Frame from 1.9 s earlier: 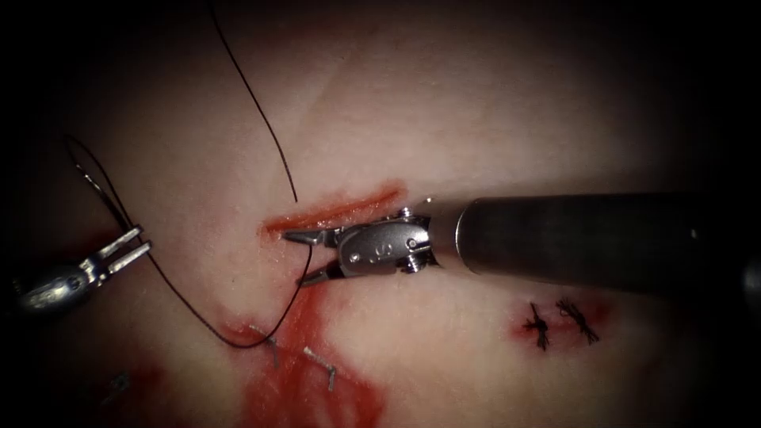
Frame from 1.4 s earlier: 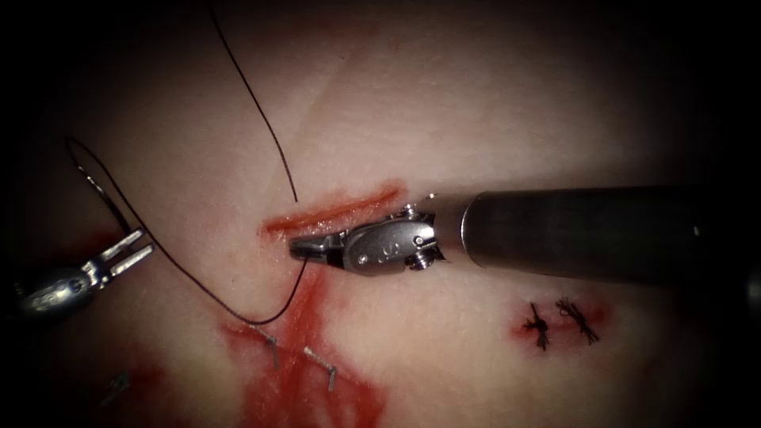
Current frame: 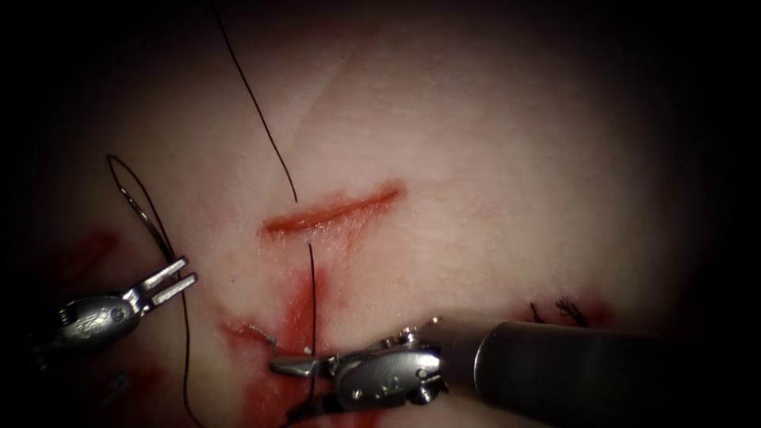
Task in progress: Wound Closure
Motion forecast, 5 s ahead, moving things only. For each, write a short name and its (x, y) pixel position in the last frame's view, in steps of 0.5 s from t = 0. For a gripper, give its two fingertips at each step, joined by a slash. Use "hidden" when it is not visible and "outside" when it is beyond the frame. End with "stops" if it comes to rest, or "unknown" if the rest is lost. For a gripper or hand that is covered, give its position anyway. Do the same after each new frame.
curved suture needle: (152, 232) (113, 200) (115, 195) (116, 197) (117, 197) (118, 199) (119, 200) (123, 204) (128, 209) (108, 201) (99, 197)
black suture thread: (228, 278) (207, 258) (209, 264) (208, 266) (208, 266) (208, 266) (211, 266) (231, 278) (243, 288) (236, 288) (233, 288)
left gripper: (185, 260)/(195, 277) (143, 227)/(152, 243) (147, 221)/(157, 238) (149, 223)/(157, 240) (149, 225)/(157, 242) (150, 226)/(159, 243) (151, 225)/(160, 243) (156, 230)/(166, 248) (161, 237)/(171, 253) (139, 228)/(148, 245) (131, 224)/(140, 241)
right gripper: (271, 364)/(287, 415) (291, 264)/(303, 319) (294, 233)/(307, 282) (318, 222)/(329, 271) (305, 229)/(317, 275) (295, 238)/(308, 284) (309, 261)/(316, 287) (354, 352)/(356, 361) (387, 423)/(393, 426) (380, 351)/(395, 388) (339, 265)/(357, 312)

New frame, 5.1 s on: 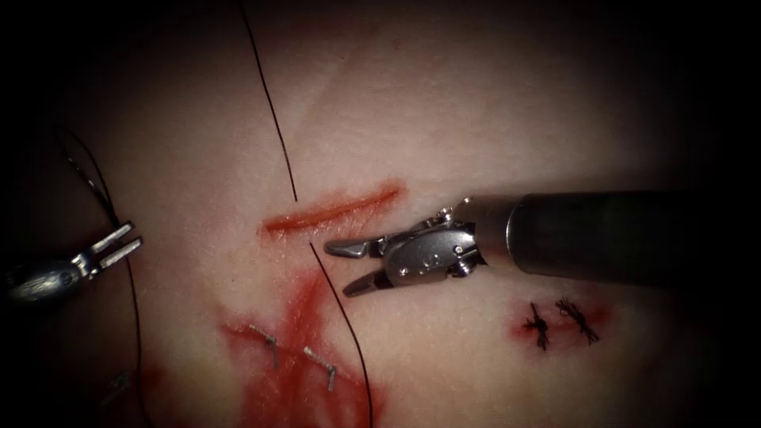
curved suture needle: (100, 197) (105, 199) (107, 200) (111, 203) (111, 204) (111, 205) (109, 206) (108, 207) (110, 207) stops
black suture thread: (233, 288) (232, 287) (233, 287) (250, 295) (250, 295) (250, 295) (250, 295) (253, 296) (256, 298) stops
left gripper: (132, 225)/(141, 241) (136, 226)/(147, 243) (138, 228)/(148, 244) (143, 230)/(152, 247) (142, 231)/(152, 248) (142, 232)/(151, 249) (140, 234)/(150, 250) (139, 234)/(150, 251) (142, 235)/(152, 251) (147, 235)/(157, 252) (149, 236)/(159, 253)
right gripper: (326, 247)/(345, 292) (308, 251)/(321, 288) (342, 293)/(343, 301) (386, 362)/(389, 374) (361, 317)/(372, 343) (335, 271)/(354, 311) (310, 245)/(331, 290) (319, 263)/(327, 286) (352, 308)/(356, 323) (387, 358)/(397, 384) (385, 344)/(403, 384)

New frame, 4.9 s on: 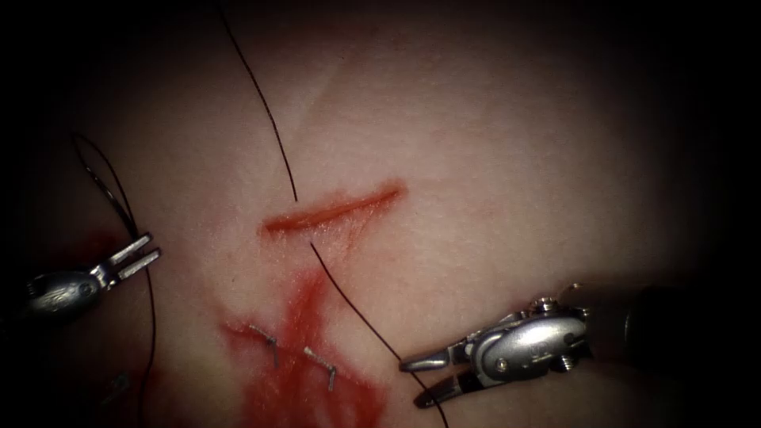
black suture thread: (259, 300) (262, 300) (264, 300) (262, 308) (261, 317) (259, 326) (259, 327) (259, 328) stops
right gripper: (400, 366)/(416, 403) (329, 257)/(351, 307) (301, 240)/(325, 285) (342, 303)/(360, 333) (384, 365)/(394, 380) (426, 426)/(429, 426) (380, 338)/(396, 365) (334, 257)/(360, 304) (310, 246)/(331, 294) (317, 265)/(320, 275) (329, 357)/(333, 366)

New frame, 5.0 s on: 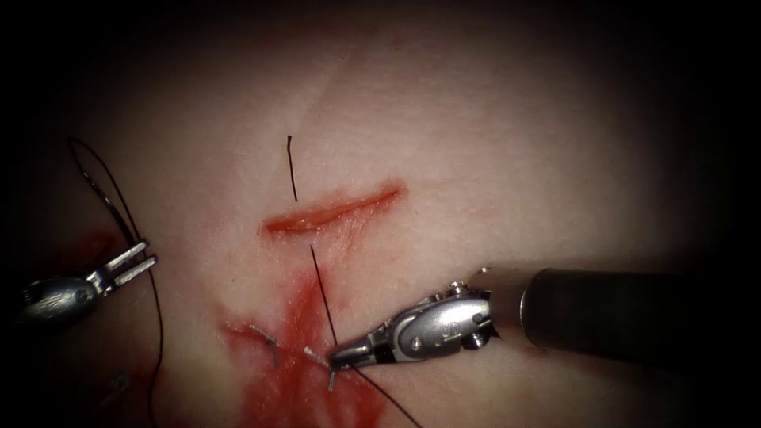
curved suture needle: (114, 213) (113, 206) (63, 187) (97, 182) (115, 194) (133, 206) stops
black suture thread: (263, 333) (263, 335) (271, 333) (283, 326) (286, 320) (289, 315) stops
left gripper: (146, 244)/(156, 260) (144, 235)/(155, 252) (86, 204)/(96, 220) (121, 193)/(160, 252) (120, 197)/(163, 265) (119, 202)/(165, 278) (123, 213)/(164, 284) (134, 223)/(172, 289) (143, 229)/(180, 293) (166, 240)/(191, 289) (213, 255)/(240, 316)
right gripper: (329, 357)/(333, 366) (341, 389)/(345, 397) (361, 287)/(389, 339) (341, 182)/(354, 241) (309, 162)/(313, 217) (276, 143)/(271, 193) (284, 148)/(281, 165) (266, 134)/(264, 142) (253, 120)/(250, 128) (262, 108)/(251, 139) (343, 117)/(342, 163)

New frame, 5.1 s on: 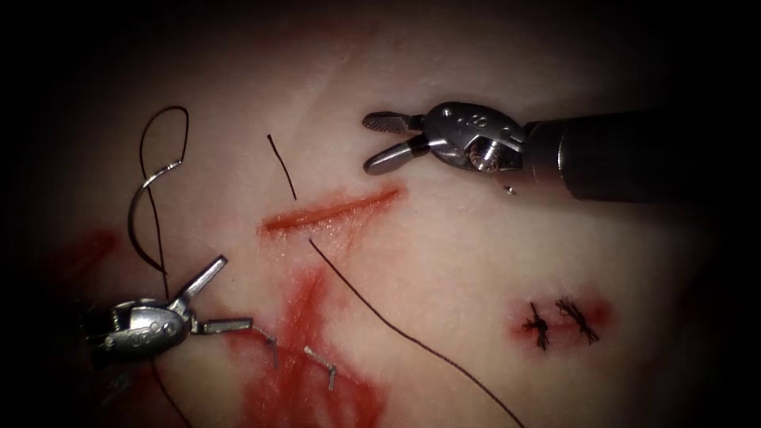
black suture thread: (288, 310) (288, 310) (288, 310) (288, 310) (284, 310) (273, 306) (264, 302) (264, 302) (264, 302) (264, 301) (263, 296)
left gripper: (224, 258)/(252, 323) (318, 298)/(338, 364) (413, 339)/(423, 405) (454, 326)/(460, 386) (441, 335)/(444, 346) (387, 312)/(391, 324) (352, 295)/(356, 307) (351, 299)/(354, 311) (351, 299)/(354, 311) (351, 294)/(356, 319) (355, 285)/(366, 357)
right gripper: (363, 120)/(365, 168) (379, 114)/(379, 162) (396, 107)/(394, 156) (382, 117)/(379, 165) (373, 132)/(376, 183) (357, 173)/(372, 227) (322, 209)/(340, 261) (275, 230)/(293, 277) (263, 243)/(272, 270) (252, 245)/(254, 257) (246, 209)/(247, 220)

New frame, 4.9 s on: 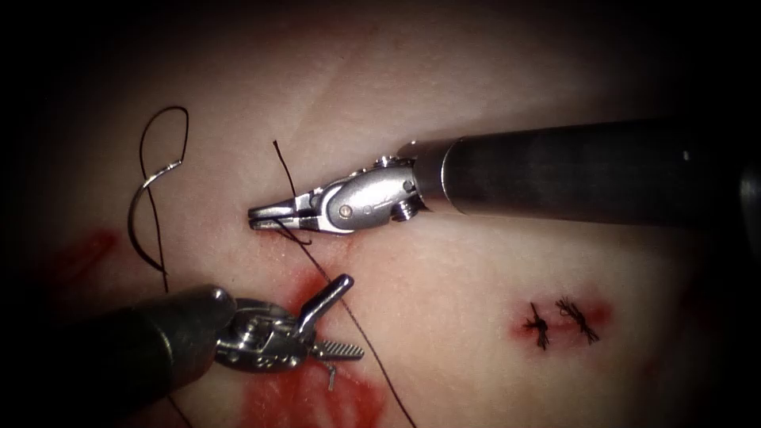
curved suture needle: (137, 208) (137, 208) (137, 208) (137, 208) (137, 208) (137, 208) (137, 208) (147, 227) (156, 245) (162, 260) (169, 276)
black suture thread: (264, 297) (260, 290) (260, 287) (260, 287) (260, 287) (253, 287) (228, 282) (218, 277) (211, 272) (221, 265) (231, 258)
left gripper: (350, 278)/(363, 353) (376, 310)/(380, 371) (392, 342)/(390, 391) (402, 348)/(397, 392) (411, 359)/(405, 394) (385, 373)/(386, 383) (274, 369)/(276, 379) (224, 359)/(228, 369) (185, 344)/(190, 354) (189, 306)/(194, 316) (193, 267)/(198, 278)
right gripper: (249, 213)/(250, 225) (234, 191)/(237, 203) (237, 173)/(238, 185) (234, 172)/(235, 184) (237, 165)/(238, 177) (240, 166)/(241, 178) (281, 189)/(282, 200) (303, 165)/(310, 205) (314, 150)/(326, 208) (281, 167)/(288, 204) (248, 184)/(251, 199)

